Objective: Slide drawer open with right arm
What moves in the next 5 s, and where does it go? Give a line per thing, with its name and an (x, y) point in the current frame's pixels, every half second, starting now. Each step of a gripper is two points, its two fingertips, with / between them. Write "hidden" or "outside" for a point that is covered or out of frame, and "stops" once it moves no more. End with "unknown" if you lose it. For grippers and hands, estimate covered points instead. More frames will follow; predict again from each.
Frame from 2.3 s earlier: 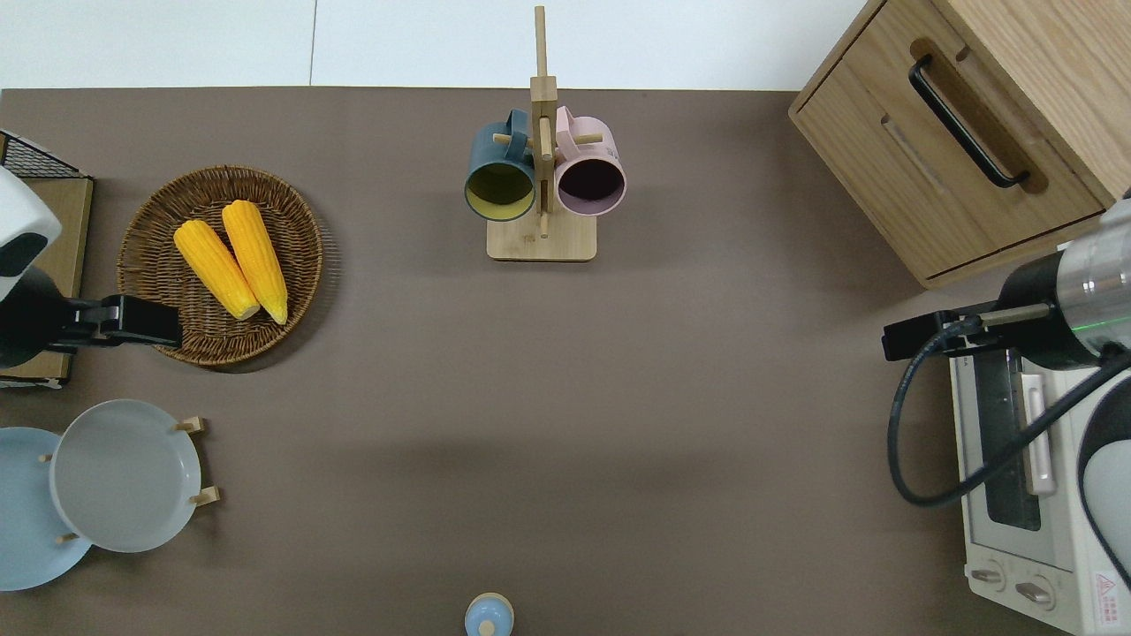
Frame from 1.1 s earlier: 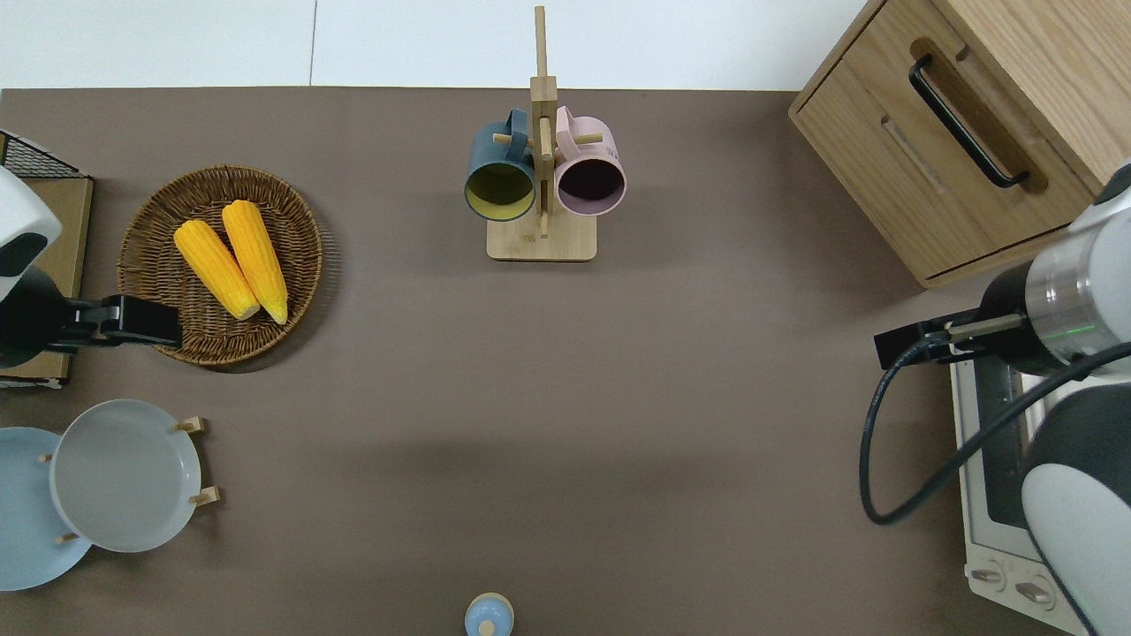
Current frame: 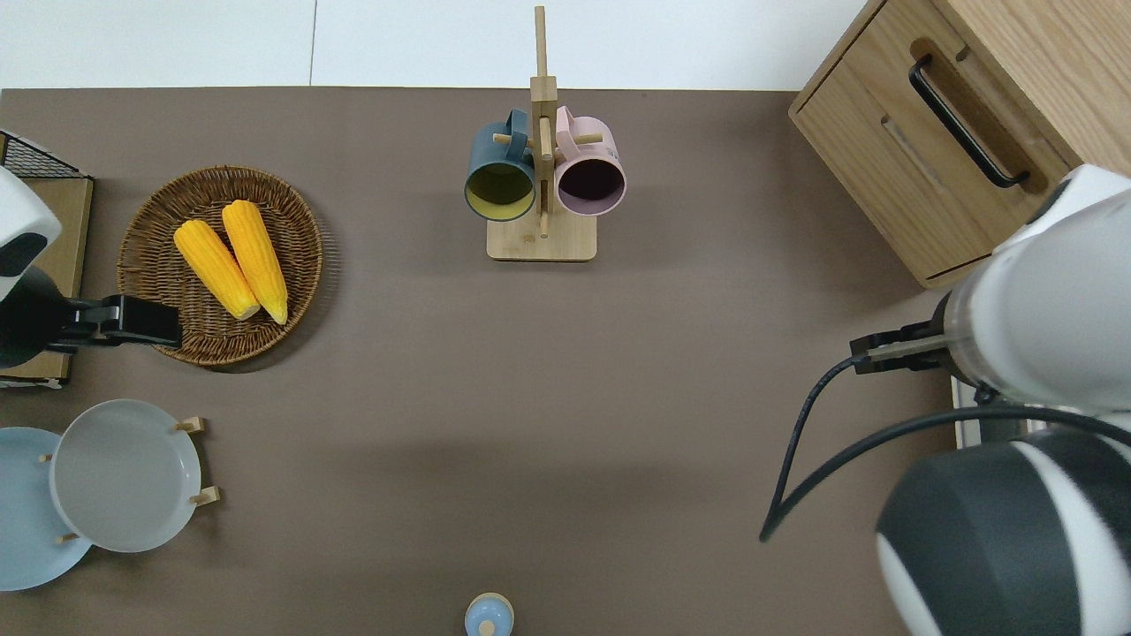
right gripper: (852, 348)/(855, 366) (948, 307)/(946, 321) (971, 276)/(964, 288) (925, 277)/(916, 288) (900, 276)/(889, 287) (894, 259)/(882, 272) (906, 230)/(891, 245) (928, 187)/(912, 204) (941, 168)/(923, 187) (951, 149)/(934, 169) (962, 127)/(944, 148)

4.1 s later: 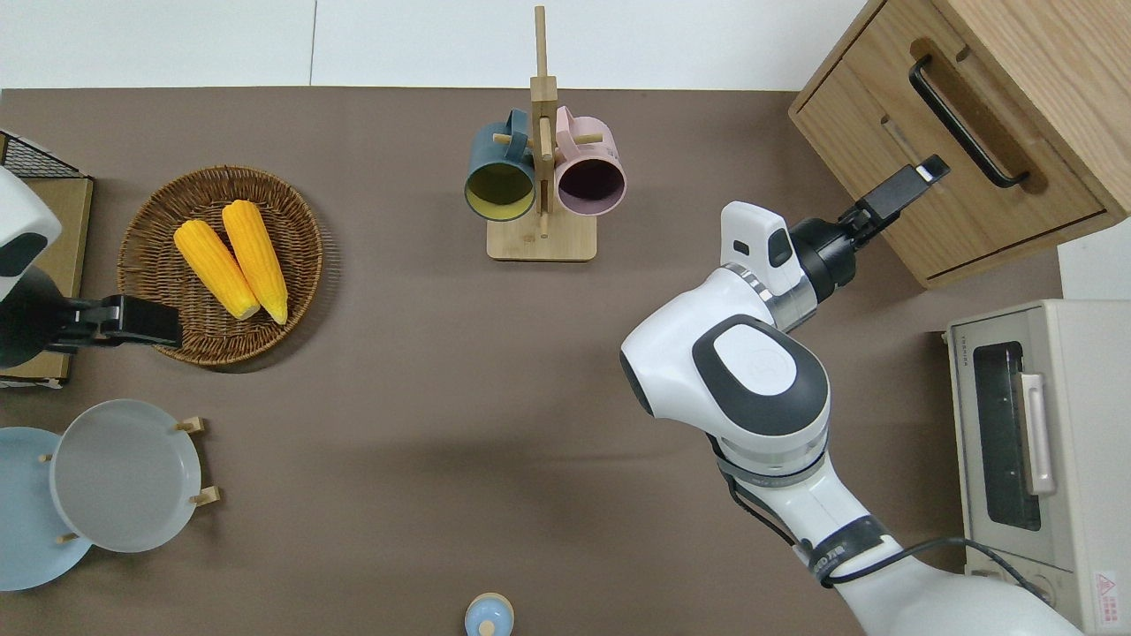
wooden drawer with black handle: (1066, 62) (1066, 62) (1066, 62) (1066, 62) (1066, 62) (1066, 62) (1066, 62) (1064, 63) (1047, 74) (1019, 94) (987, 116)
small green carton: hidden hidden hidden hidden hidden hidden hidden hidden hidden (989, 141) (958, 163)
right gripper: (944, 164)/(926, 184) (954, 143)/(936, 163) (964, 122)/(947, 143) (980, 107)/(960, 129) (989, 104)/(970, 124) (982, 111)/(969, 126) (975, 116)/(968, 127) (970, 119)/(965, 128) (952, 132)/(947, 140) (923, 152)/(918, 161) (890, 175)/(885, 184)

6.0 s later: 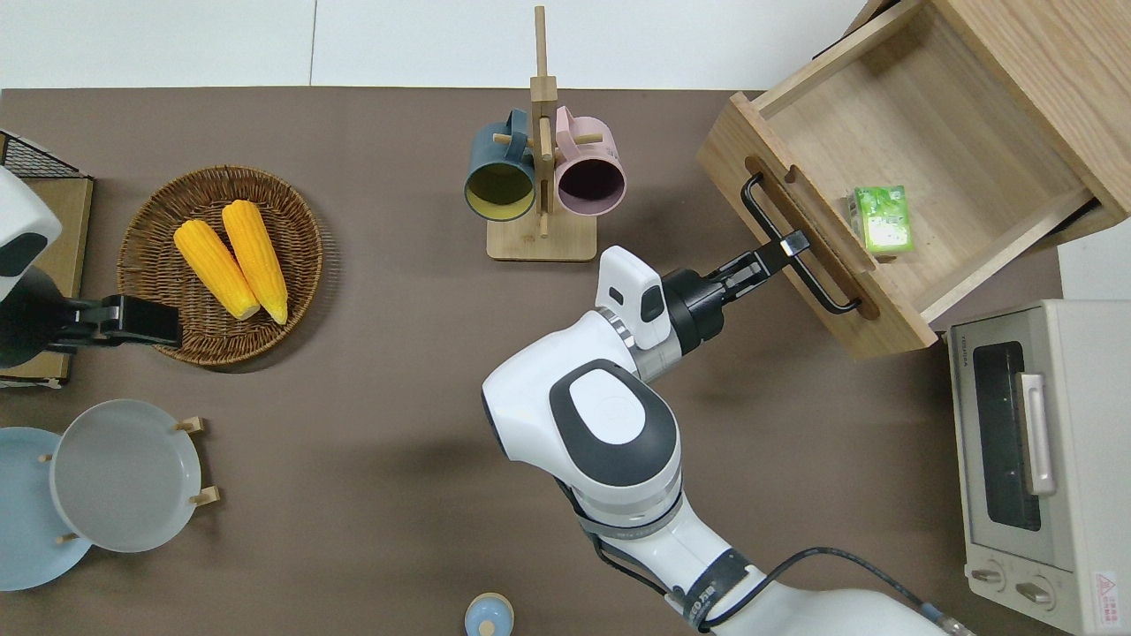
wooden drawer with black handle: (905, 177) (892, 186) (885, 191) stops
small green carton: (880, 221) (869, 230) (862, 237) stops
right gripper: (804, 240)/(799, 249) (791, 251)/(786, 259) (783, 258)/(778, 267) (791, 261)/(781, 270) (799, 264)/(785, 274) (799, 266)/(784, 277) (782, 283)/(769, 294) (776, 303)/(765, 314) (781, 318)/(773, 330) (795, 327)/(790, 340) (818, 327)/(816, 341)

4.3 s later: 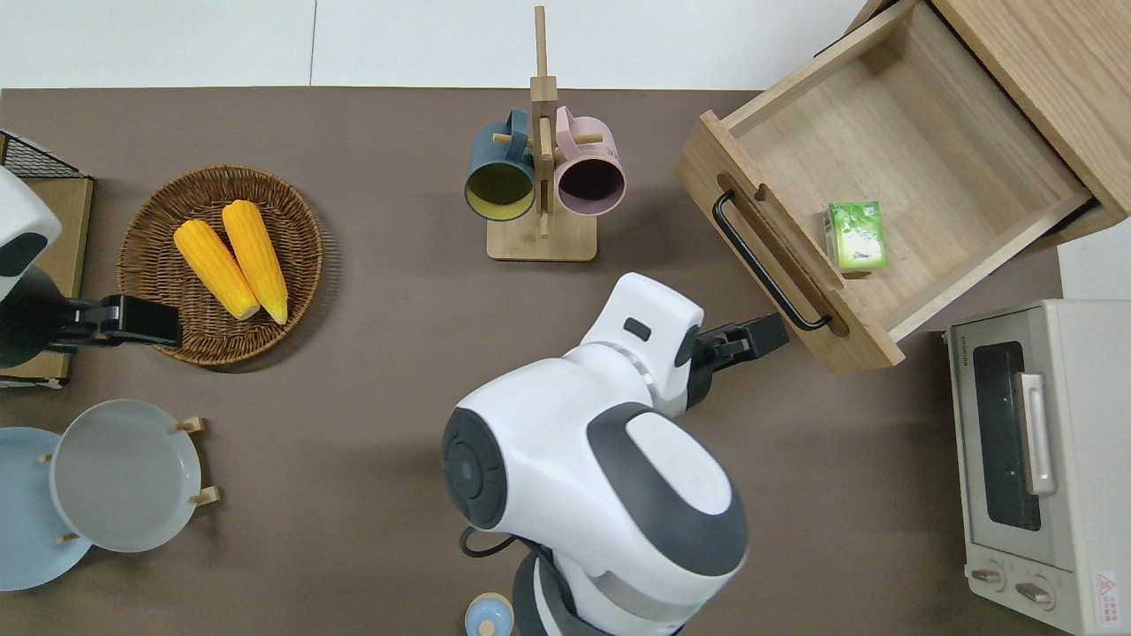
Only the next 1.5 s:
right gripper: (785, 327)/(778, 339) (807, 327)/(804, 340) (830, 327)/(831, 342) (852, 327)/(855, 343)

